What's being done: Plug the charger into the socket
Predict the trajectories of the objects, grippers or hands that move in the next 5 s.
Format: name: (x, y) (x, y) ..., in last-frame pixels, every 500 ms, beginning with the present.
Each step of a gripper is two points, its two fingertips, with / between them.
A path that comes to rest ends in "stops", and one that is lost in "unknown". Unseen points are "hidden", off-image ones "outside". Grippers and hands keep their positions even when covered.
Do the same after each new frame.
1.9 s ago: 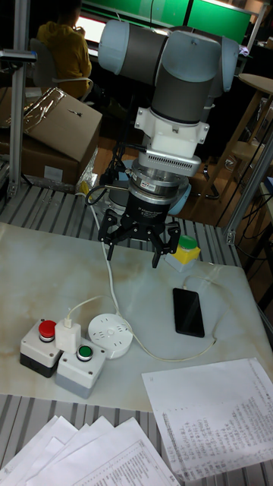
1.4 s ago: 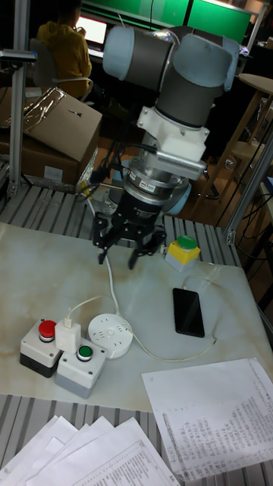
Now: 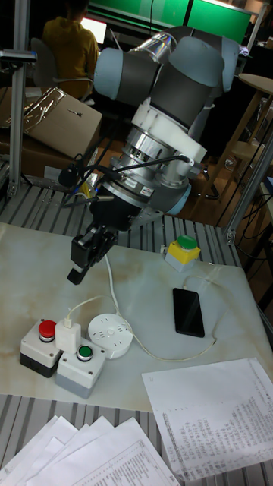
black two-finger gripper: (74, 283)/(90, 264) (89, 285)/(103, 264) (100, 284)/(113, 262) (107, 282)/(120, 260) (86, 293)/(100, 269) (65, 304)/(79, 279) (53, 316)/(67, 290) (49, 327)/(66, 300) (51, 332)/(69, 305) (53, 338)/(73, 310) (55, 344)/(76, 316)

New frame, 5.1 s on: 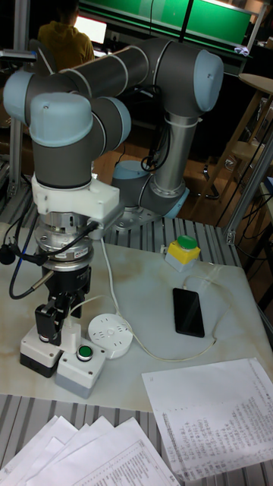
white charger: (68, 337) (67, 338) (66, 340) (63, 331) (82, 314) (95, 310) (108, 318) (121, 326) (124, 329) (123, 332) (123, 335)
black two-finger gripper: (55, 345)/(76, 316) (60, 346)/(74, 325) (63, 347)/(71, 333) (59, 337)/(70, 324) (77, 319)/(89, 307) (89, 314)/(102, 305) (101, 322)/(115, 315) (113, 329)/(129, 325) (116, 333)/(132, 329) (116, 335)/(132, 332) (116, 337)/(132, 335)

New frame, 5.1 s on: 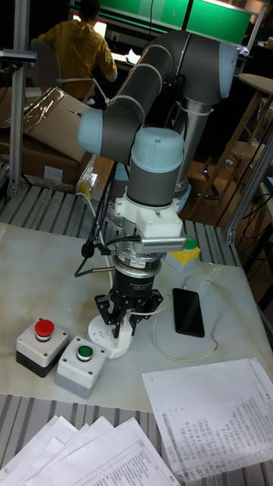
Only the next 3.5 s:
white charger: (123, 335) (123, 335) (124, 336) (121, 336) (115, 336) (110, 336) stops
round white power socket: (110, 336) (111, 336) (112, 336) (109, 335) (103, 334) (97, 333) stops
black two-finger gripper: (116, 337)/(132, 335) (116, 338)/(132, 336) (117, 339)/(133, 336) (115, 338)/(132, 335) (109, 337)/(129, 332) (103, 336)/(126, 329) (102, 318)/(122, 312) (103, 296)/(117, 293)

